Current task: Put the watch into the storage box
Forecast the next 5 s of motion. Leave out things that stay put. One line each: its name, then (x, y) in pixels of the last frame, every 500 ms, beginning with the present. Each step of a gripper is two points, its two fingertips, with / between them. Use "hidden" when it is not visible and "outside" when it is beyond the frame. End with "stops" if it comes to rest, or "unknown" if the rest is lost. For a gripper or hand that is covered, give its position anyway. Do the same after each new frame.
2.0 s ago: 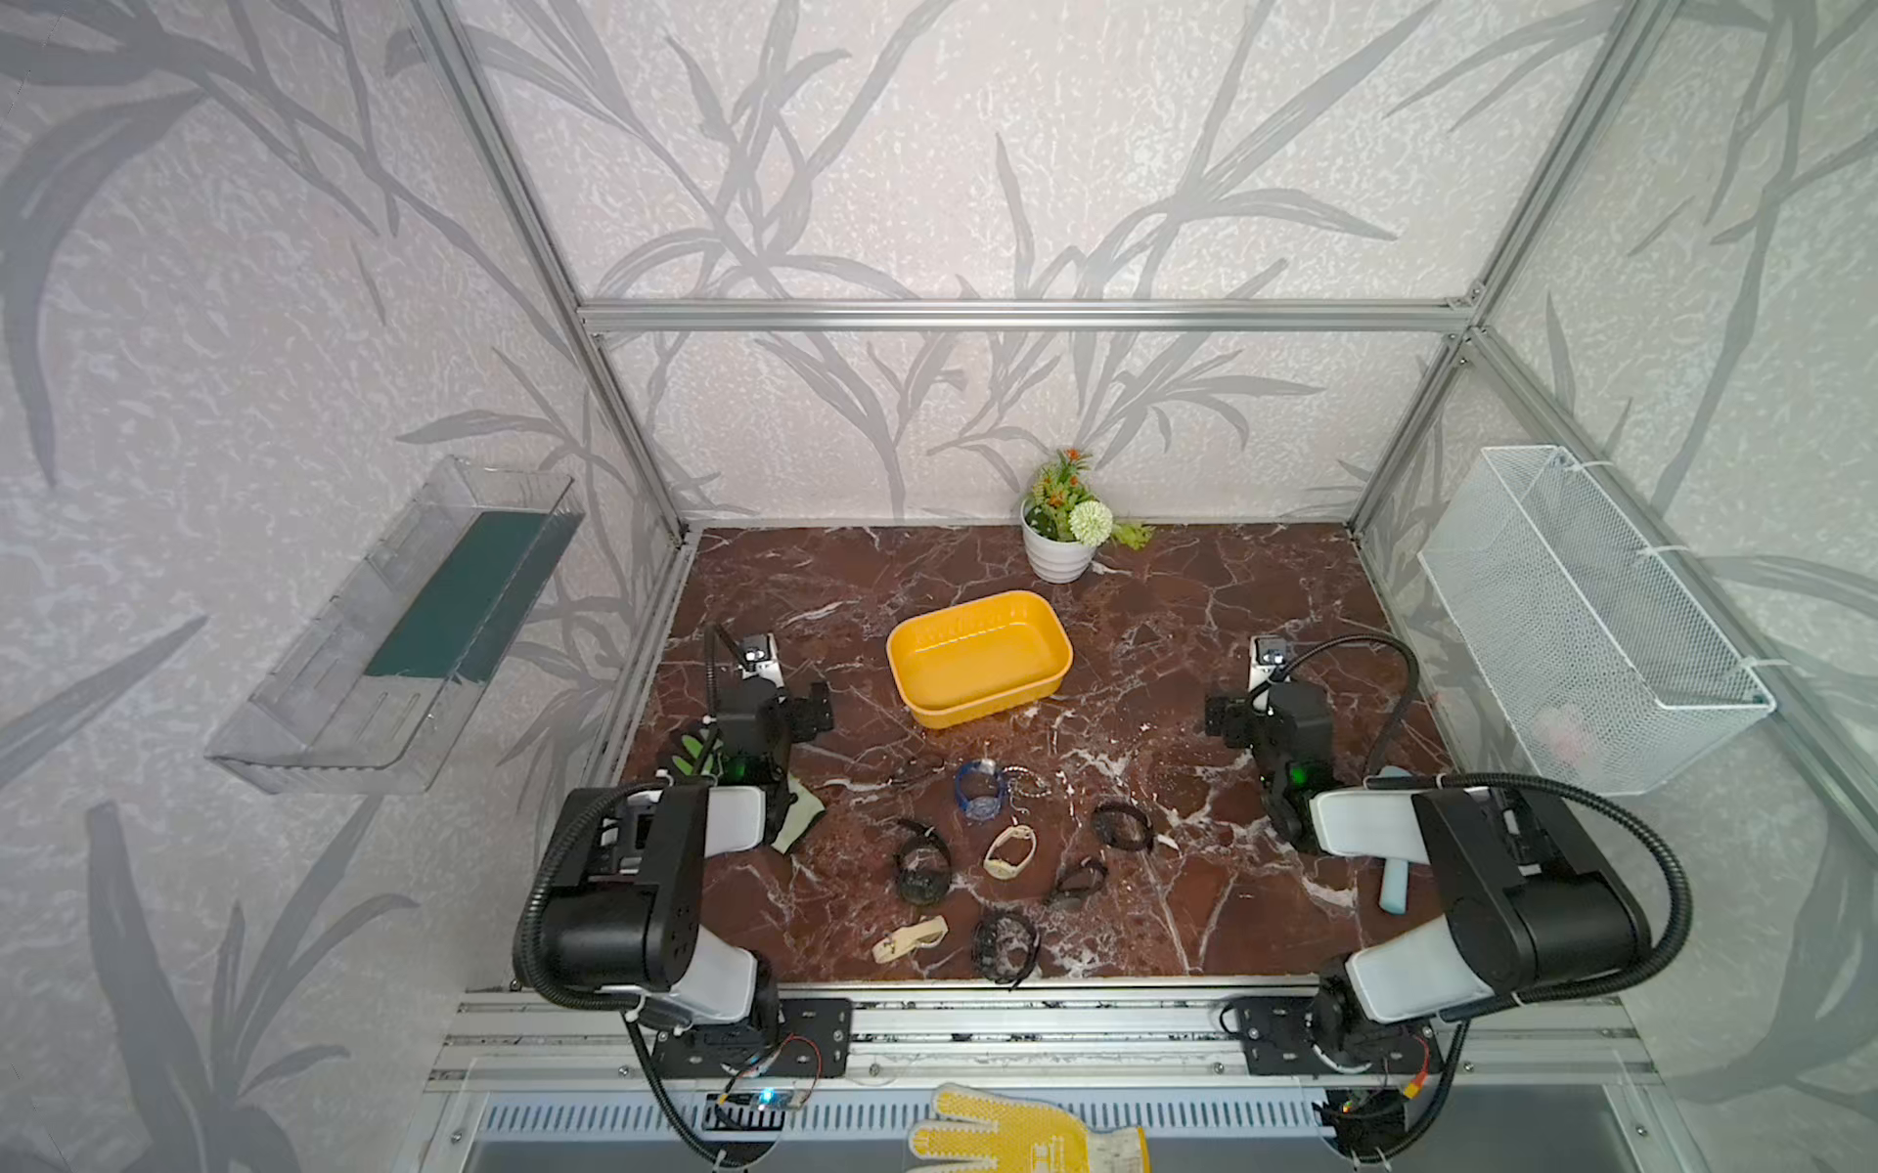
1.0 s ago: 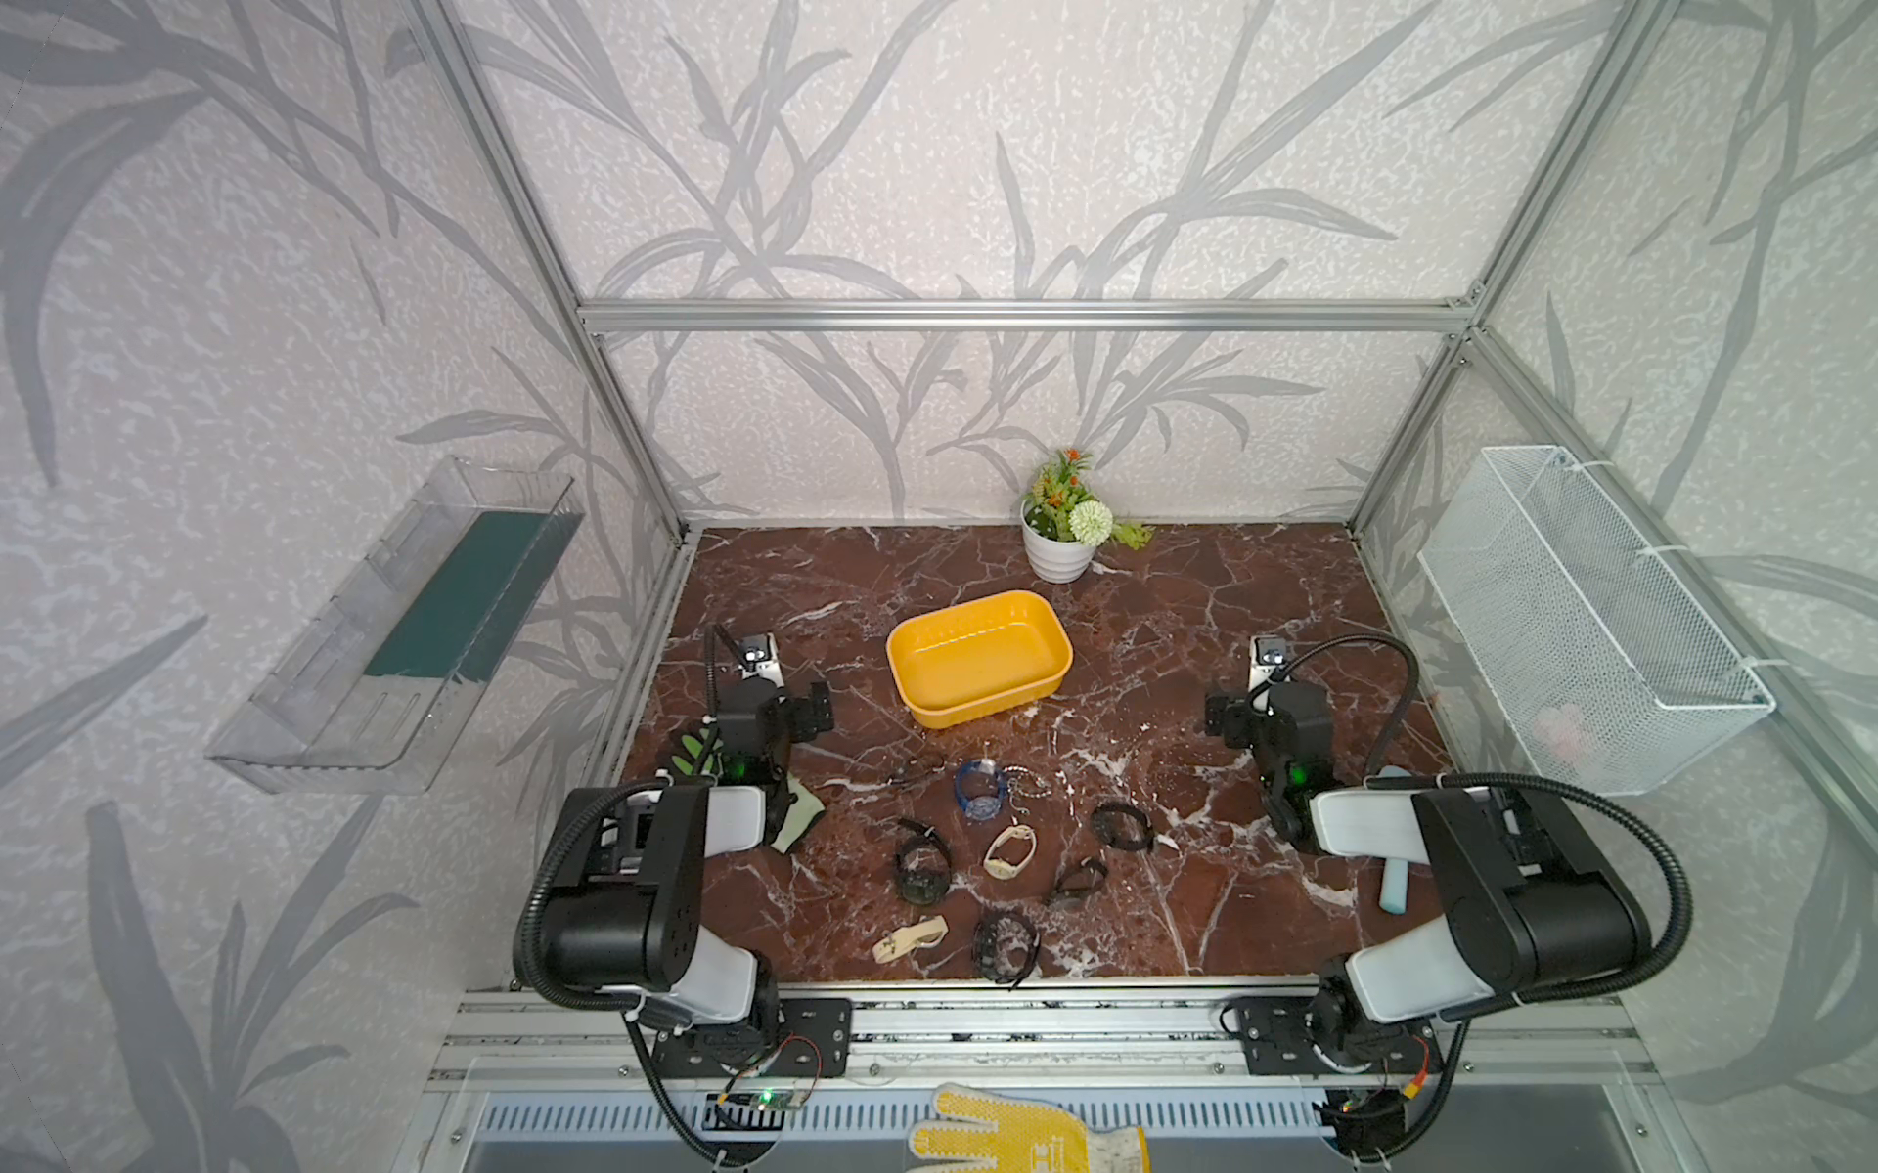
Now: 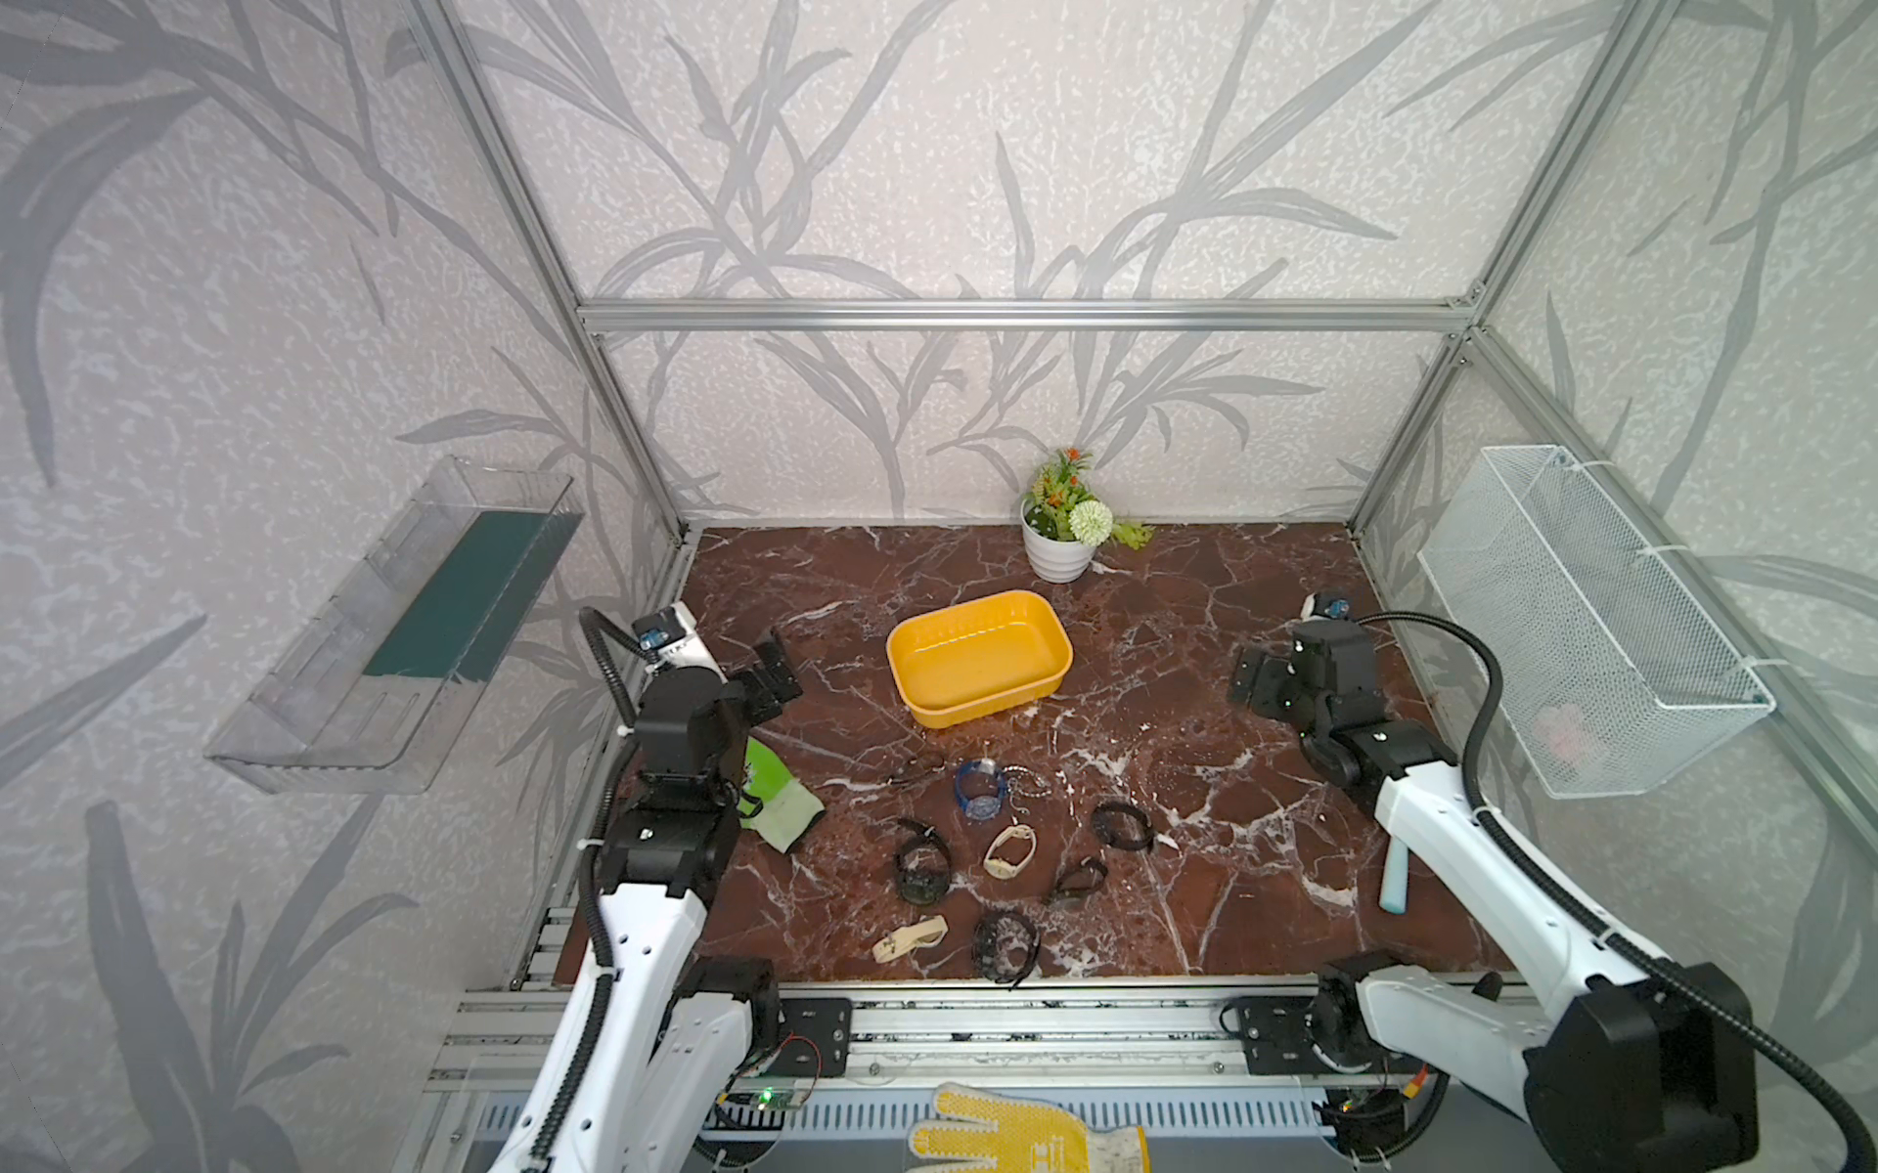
black band watch: (1121, 827) (1121, 827) (1121, 827) (1121, 827) (1121, 827) (1113, 786) (1055, 681) (989, 637) stops
left gripper: (798, 692)/(775, 636) (918, 757)/(930, 703) (995, 818)/(1027, 765) (1006, 833)/(1042, 780) (1009, 836)/(1045, 786) (994, 824)/(1025, 774) (964, 798)/(990, 748) stops
right gripper: (1232, 698)/(1238, 651) (1186, 805)/(1186, 756) (1156, 850)/(1156, 801) (1138, 850)/(1138, 806) (1130, 845)/(1130, 809) (1120, 804)/(1117, 784) (1066, 700)/(1060, 681) (995, 651)/(987, 635) (986, 649)/(971, 627) (999, 642)/(985, 610) (1013, 634)/(998, 593)

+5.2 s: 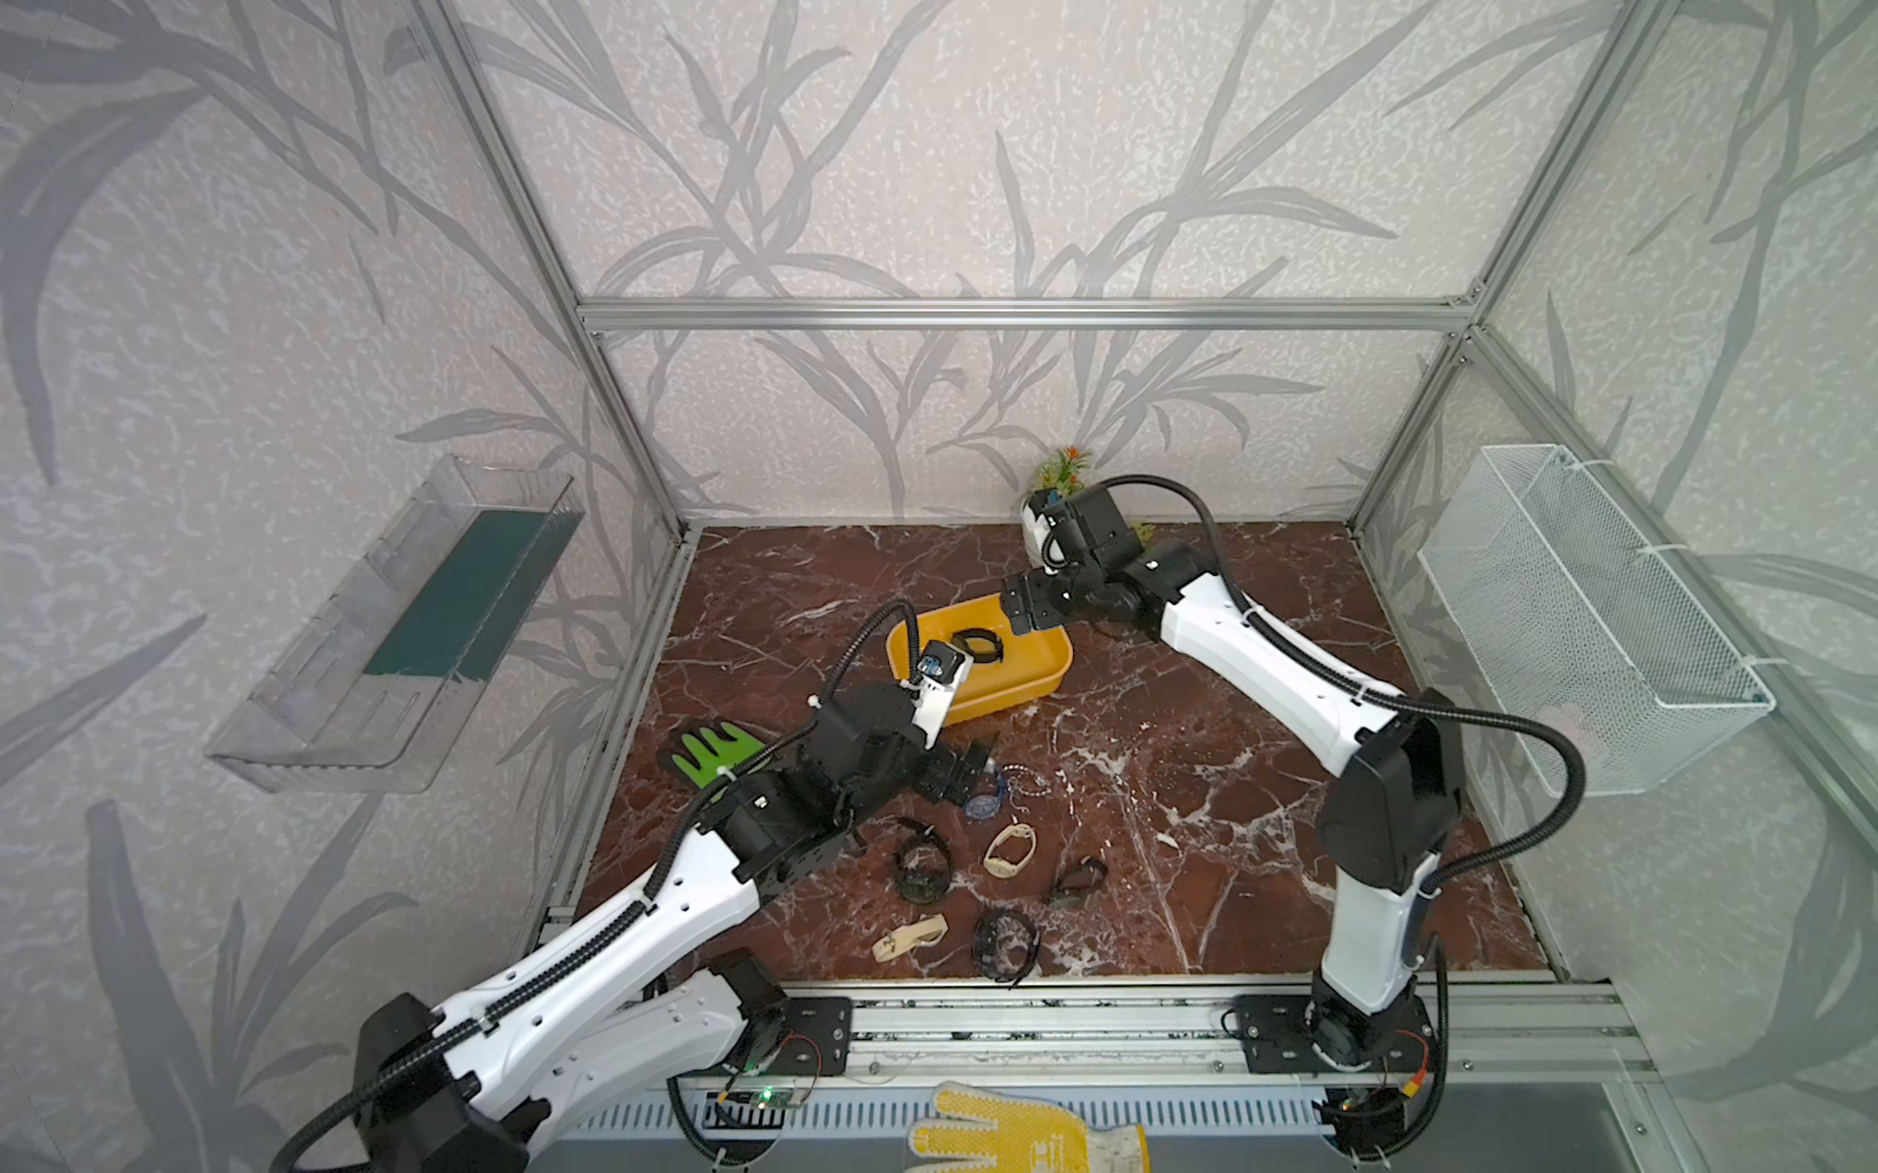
slim black watch: (1077, 880) (1077, 880) (1077, 880) (1077, 880) (1076, 879) (1074, 877) (1081, 848) (1089, 812) (1038, 671) (1009, 635) (1008, 644)
left gripper: (965, 801)/(992, 751) (996, 828)/(1032, 779) (1008, 847)/(1046, 801) (1006, 847)/(1045, 801) (1005, 848)/(1044, 802) (1004, 850)/(1042, 803) (998, 844)/(1035, 796) (992, 836)/(1027, 786) (974, 815)/(1005, 764) stops
right gripper: (1018, 630)/(1004, 586) (1108, 767)/(1093, 719) (1134, 843)/(1116, 796) (1115, 880)/(1099, 839) (1100, 890)/(1088, 858) (1091, 886)/(1081, 866) (1095, 862)/(1086, 845) (1103, 833)/(1094, 815) (1053, 687)/(1045, 670) (1016, 645)/(1009, 628) (1017, 647)/(1005, 629)

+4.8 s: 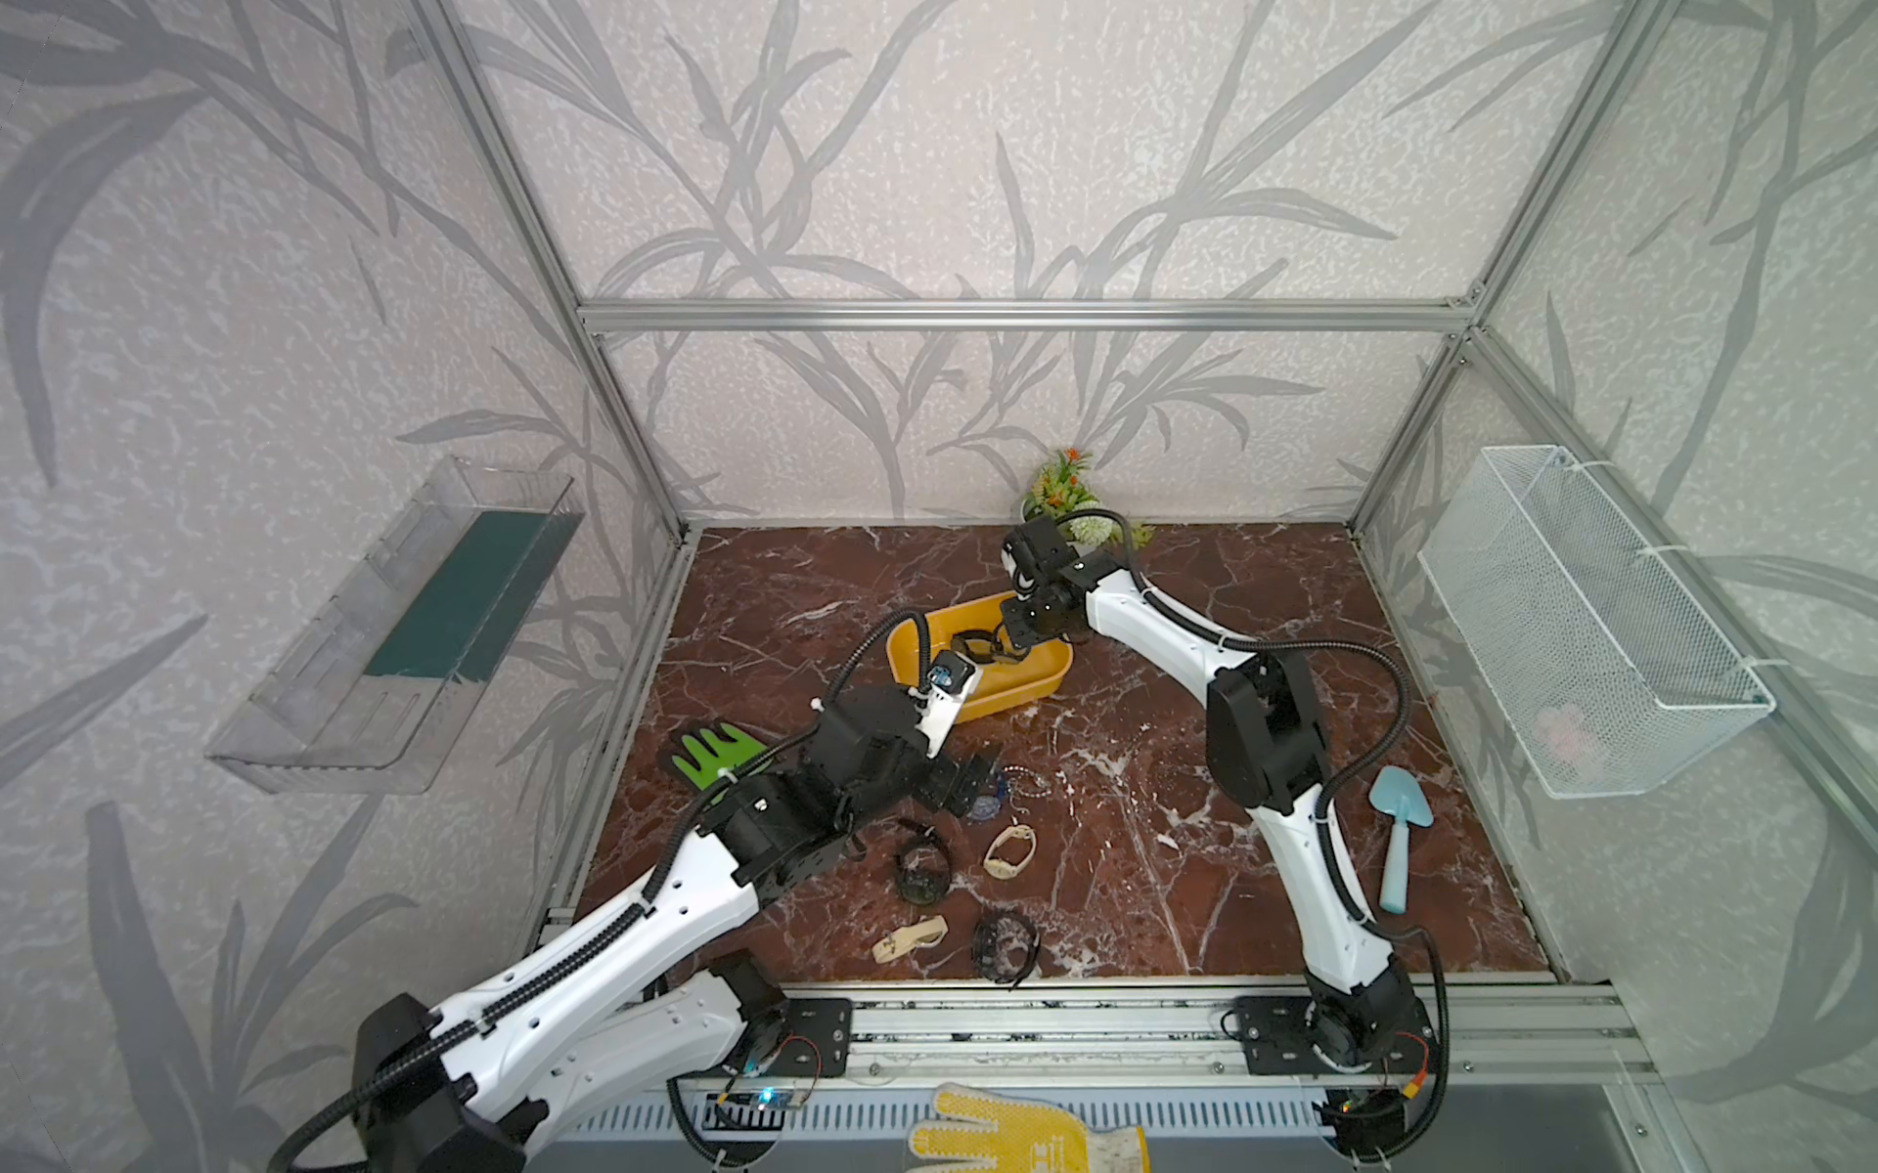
chunky black watch: (1006, 944) (1006, 944) (1006, 944) (1006, 944) (1006, 944) (1006, 944) (1006, 944) (1007, 946) (1010, 951) (1009, 950) (983, 906)
left gripper: (968, 812)/(998, 760) (965, 809)/(995, 760) (962, 809)/(991, 760) (957, 810)/(983, 760) (961, 846)/(986, 794) (973, 929)/(994, 880) (986, 971)/(1004, 927) (1006, 980)/(1026, 944) (1012, 981)/(1032, 952) (1009, 972)/(1024, 955) (982, 925)/(997, 911)
right gripper: (1018, 645)/(1009, 630) (1015, 649)/(998, 625) (1024, 637)/(1009, 593) (1108, 781)/(1087, 734) (1122, 844)/(1091, 793) (1119, 907)/(1083, 855) (1124, 941)/(1089, 891) (1130, 960)/(1094, 908) stops

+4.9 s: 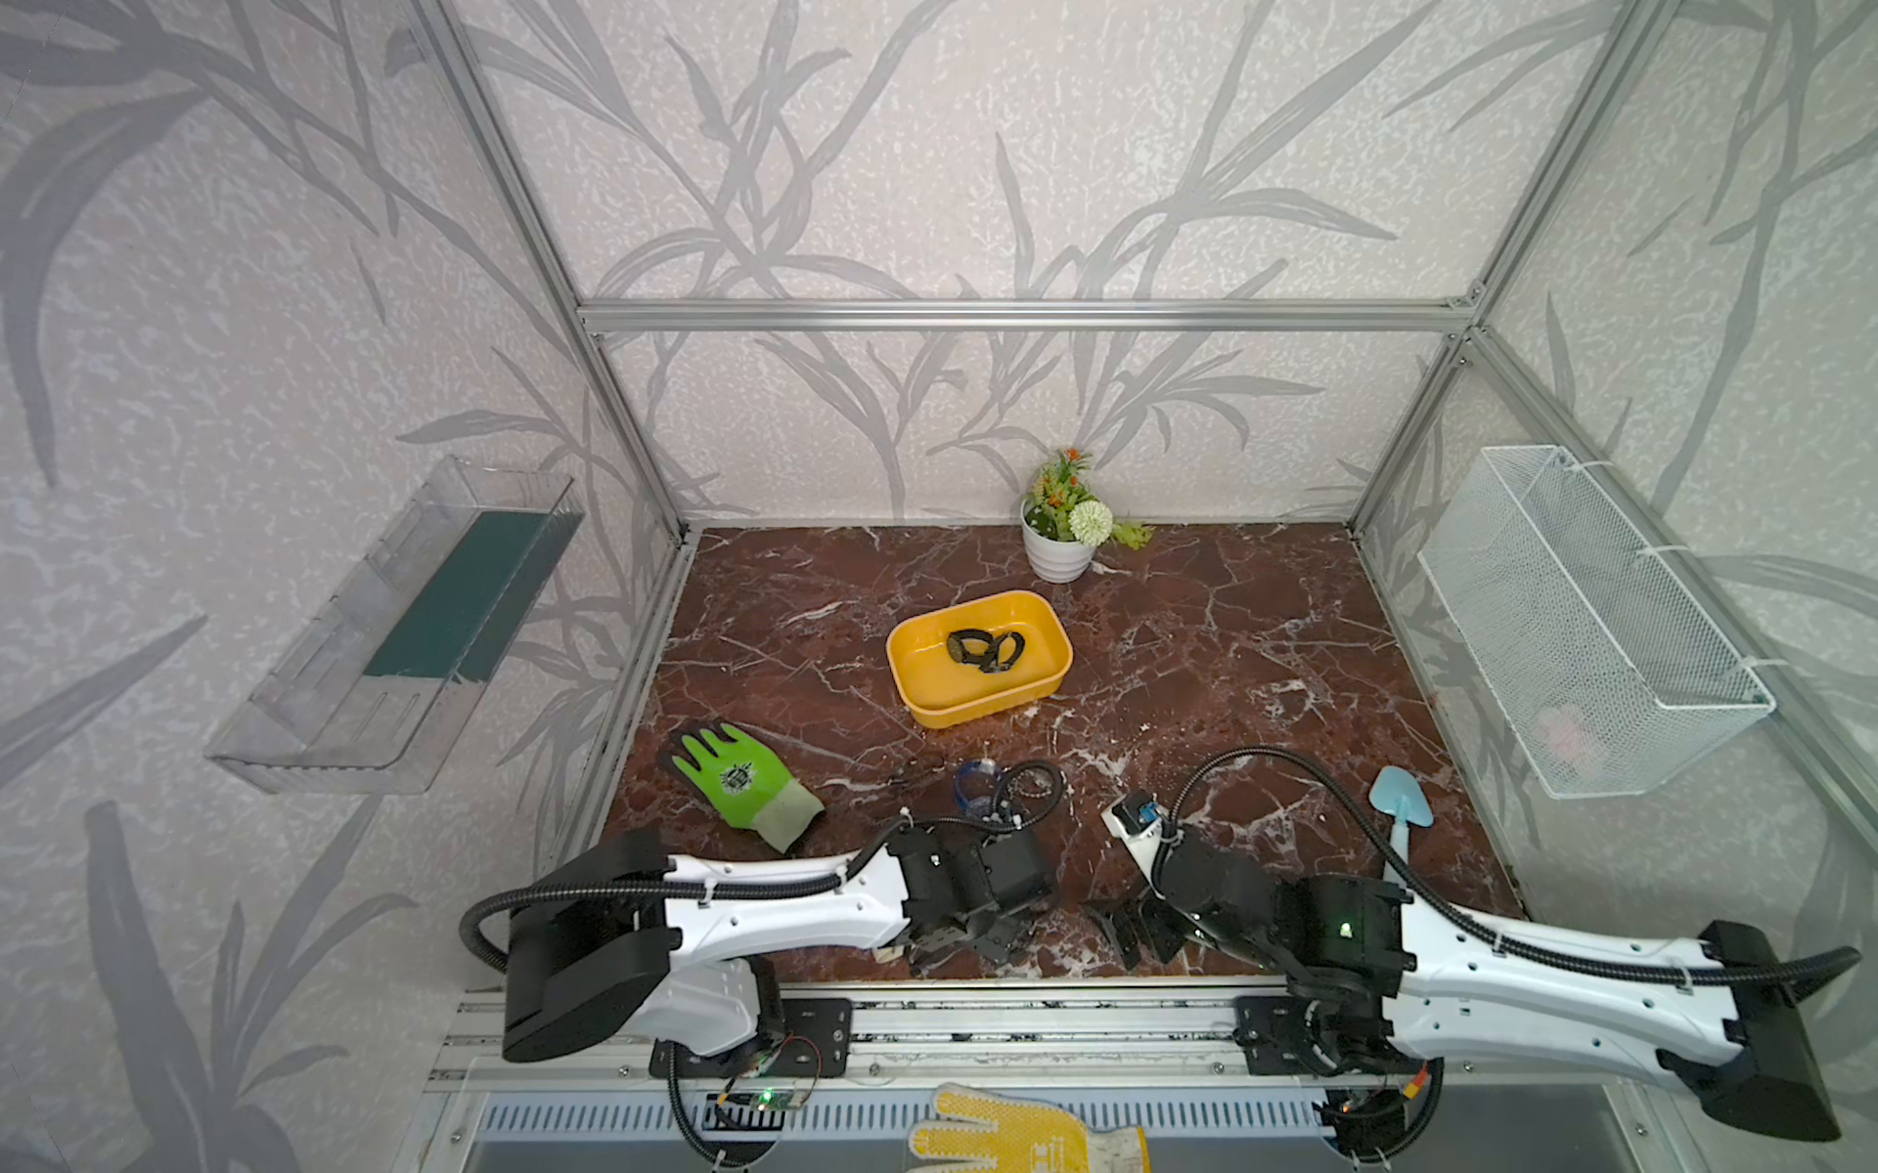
chunky black watch: (998, 935) (926, 787) (921, 665) (935, 665) stops
left gripper: (995, 956)/(1009, 941) (929, 799)/(946, 790) (930, 669)/(947, 663) (933, 668)/(950, 662) (928, 669)/(956, 663) (916, 707)/(935, 687) (902, 751)/(910, 715) (893, 782)/(893, 736) (903, 776)/(917, 746) (904, 786)/(930, 770) (902, 782)/(930, 755)
right gripper: (1124, 965)/(1086, 912) (1105, 924)/(1072, 865) (1073, 899)/(1049, 846) (1068, 892)/(1045, 839) (1068, 889)/(1045, 836) (1058, 886)/(1033, 832) (1047, 882)/(1019, 827) stops

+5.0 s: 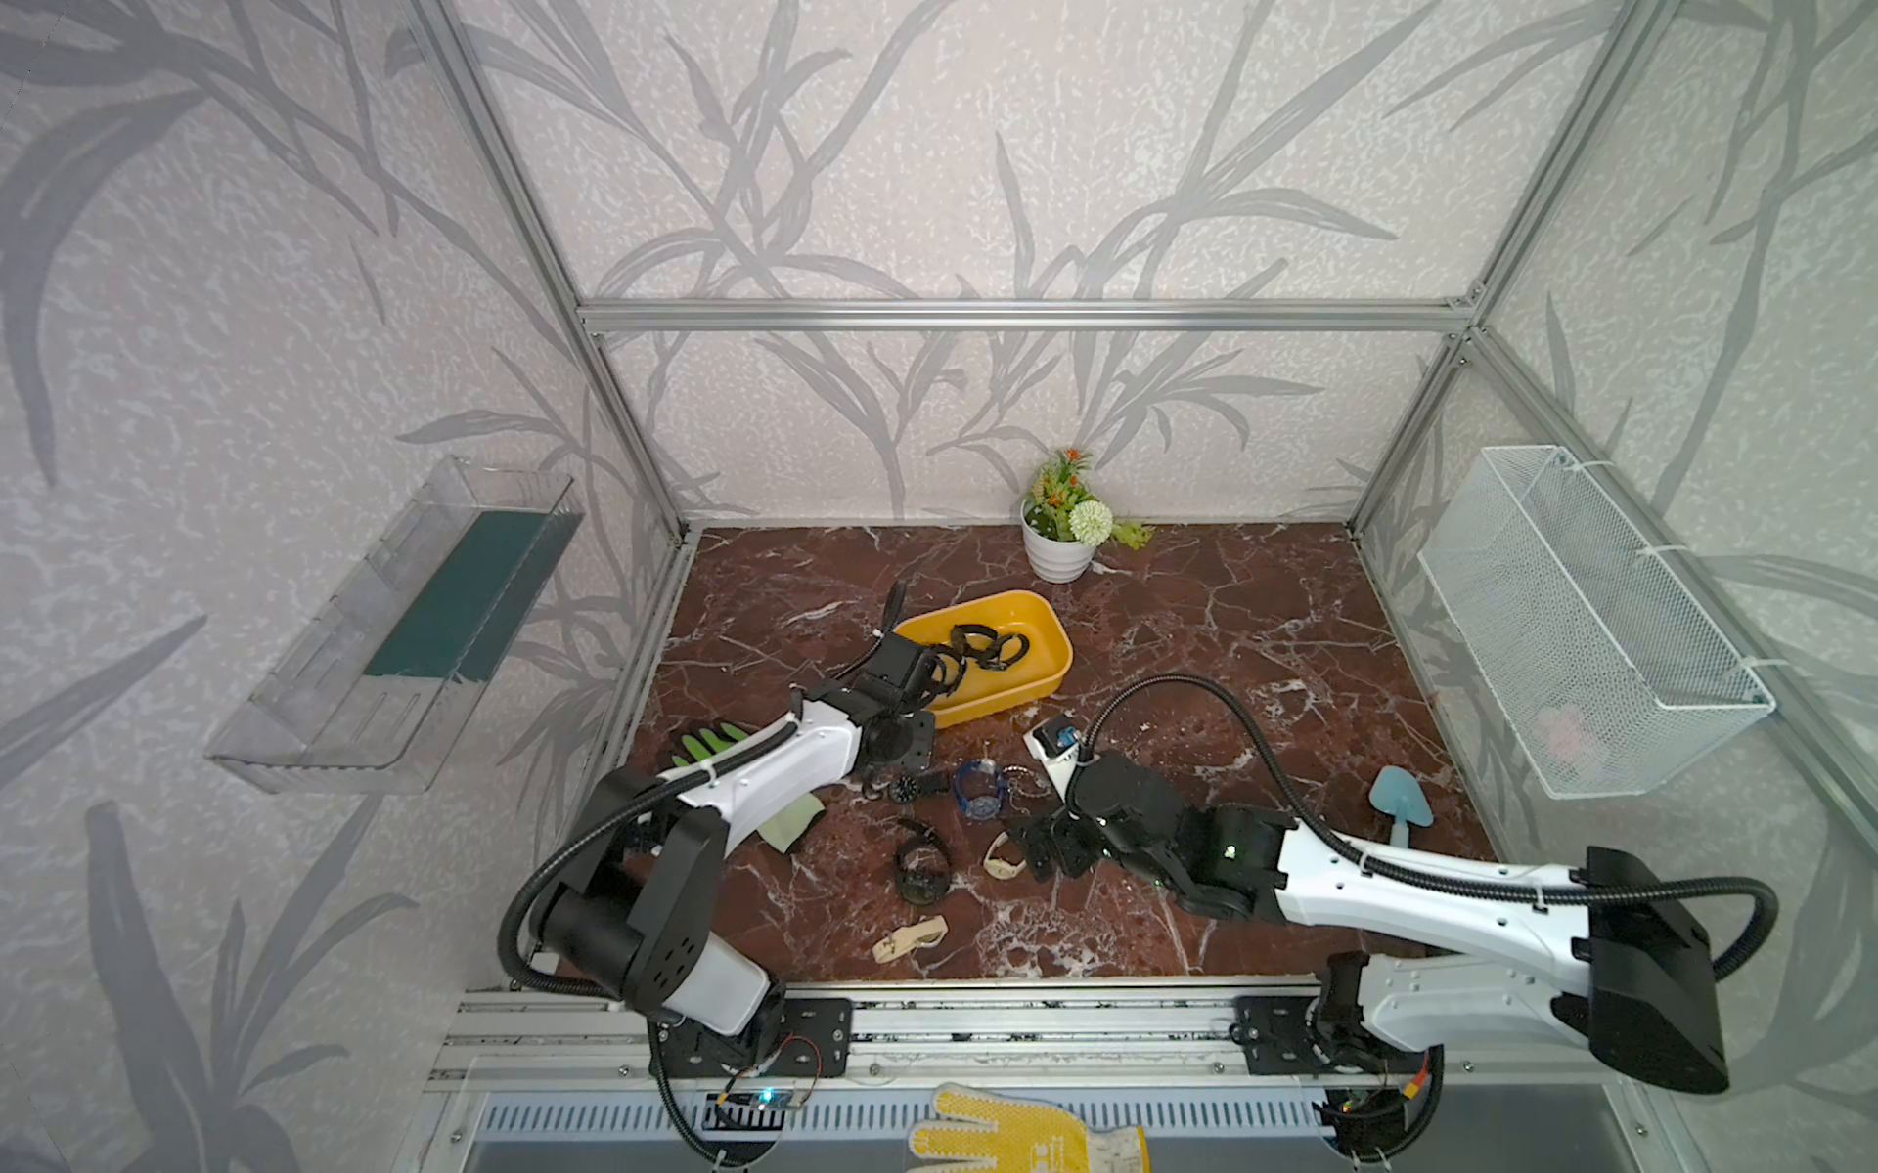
dark open-strap watch: (919, 786) (919, 786) (919, 786) (918, 786) (914, 788) (913, 789) (913, 789) (910, 786) (905, 765) (958, 677) (986, 658)
left gripper: (901, 780)/(930, 754) (913, 804)/(933, 777) (917, 802)/(943, 784) (920, 799)/(950, 787) (915, 792)/(944, 778) (913, 792)/(940, 779) (913, 790)/(932, 783) (910, 786)/(928, 781) (907, 765)/(925, 757) (958, 680)/(976, 671) (986, 657)/(1004, 648)
right gripper: (1039, 877)/(1006, 821) (1039, 877)/(1006, 821) (1039, 875)/(1008, 819) (1039, 874)/(1009, 818) (1039, 874)/(1009, 818) (1039, 874)/(1009, 818) (1039, 874)/(1009, 818) (1039, 874)/(1009, 818) (1041, 865)/(1014, 806) (1051, 853)/(1027, 794) (1060, 838)/(1039, 783)

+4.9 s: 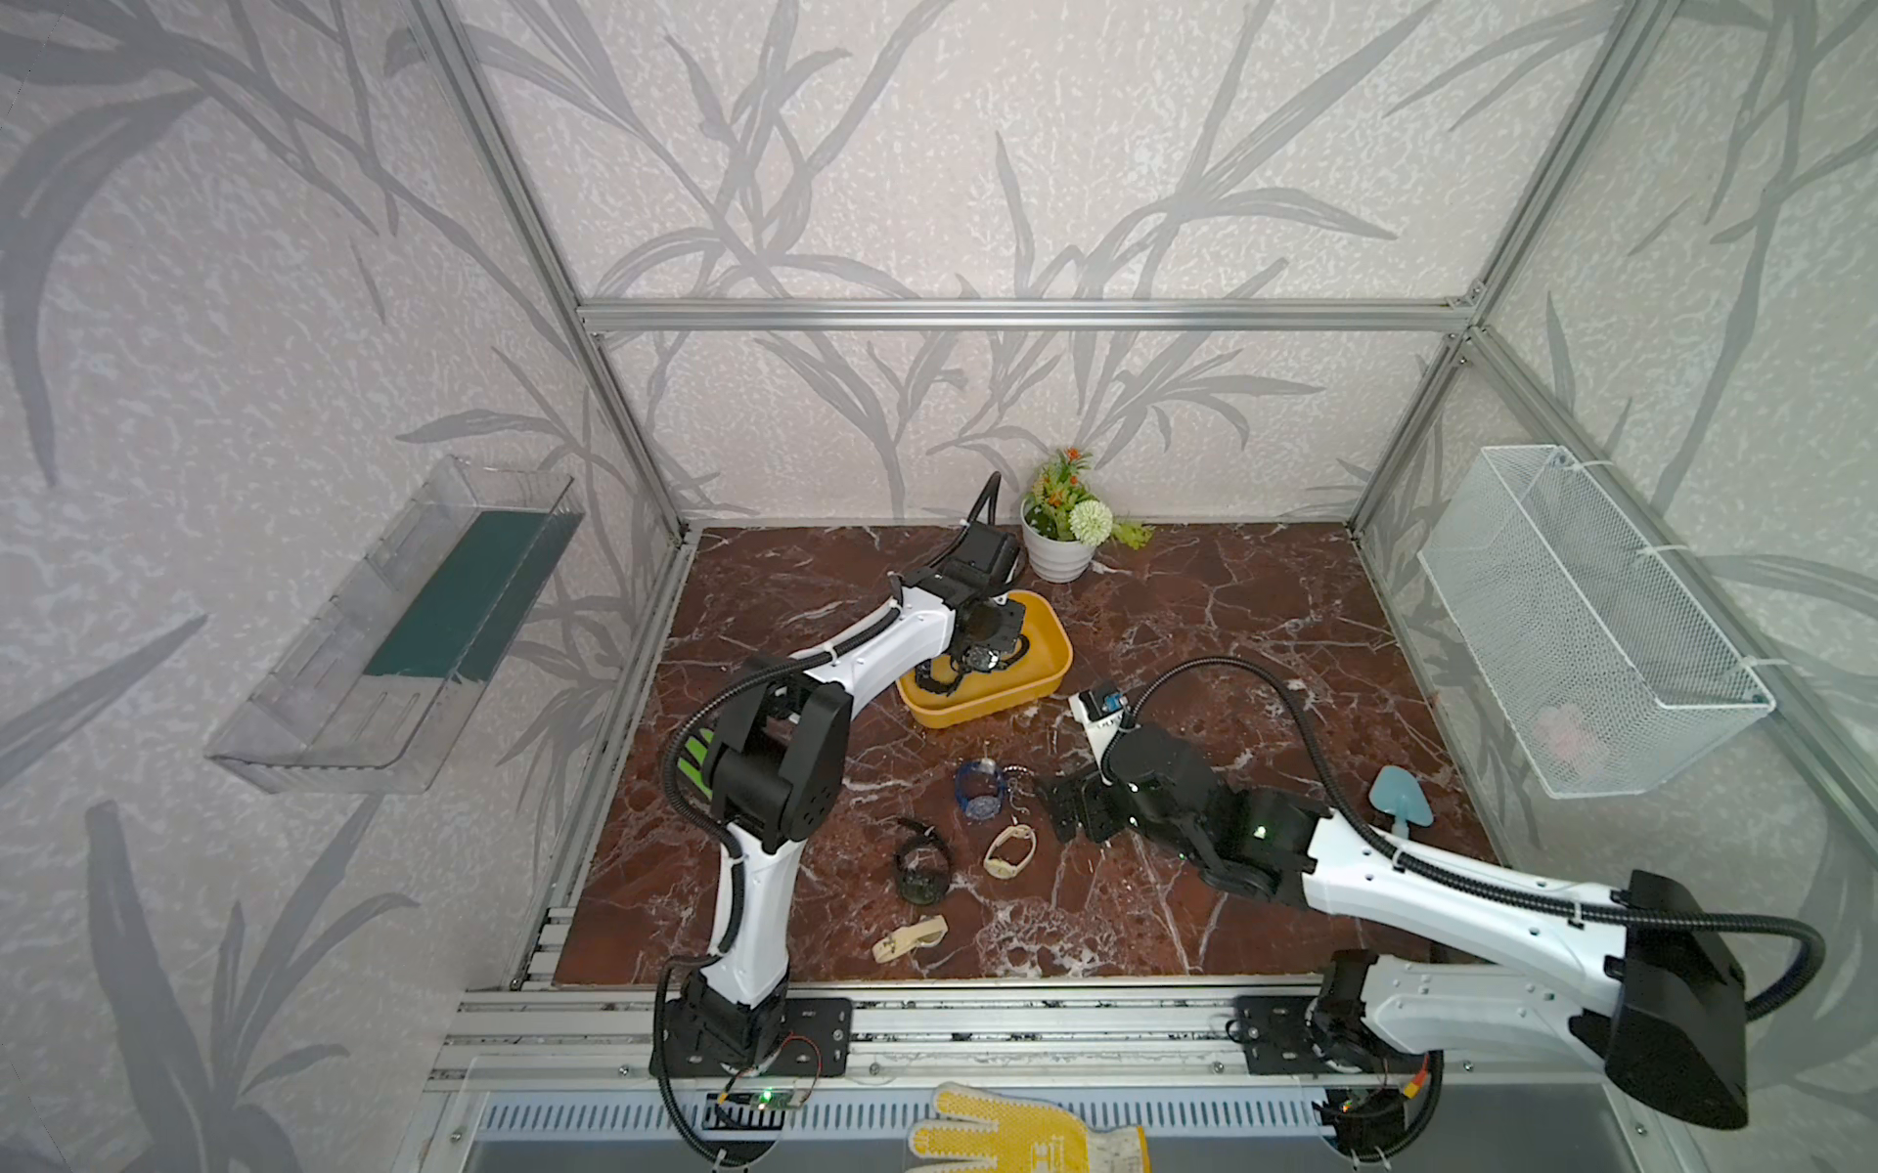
small thin-strap watch: (1021, 783) (1021, 783) (1021, 783) (1021, 783) (1021, 783) (1021, 783) (1021, 783) (1021, 783) (1017, 783) (1028, 774) (1029, 703)
left gripper: (986, 657)/(1004, 648) (983, 657)/(1006, 651) (983, 633)/(1018, 619) (960, 726)/(978, 686) (942, 813)/(952, 760) (936, 855)/(945, 799) (936, 859)/(945, 804) (936, 859)/(945, 804) (936, 859)/(945, 804) (936, 859)/(945, 804) (936, 835)/(948, 779)
right gripper: (1059, 839)/(1039, 783) (1062, 836)/(1041, 780) (1065, 833)/(1045, 774) (1080, 812)/(1064, 760) (1059, 811)/(1046, 762) (1035, 815)/(1023, 774) (1024, 812)/(1012, 777) (1021, 806)/(1009, 777) (1017, 798)/(1007, 777) (1033, 789)/(1024, 770) (1041, 721)/(1032, 699)

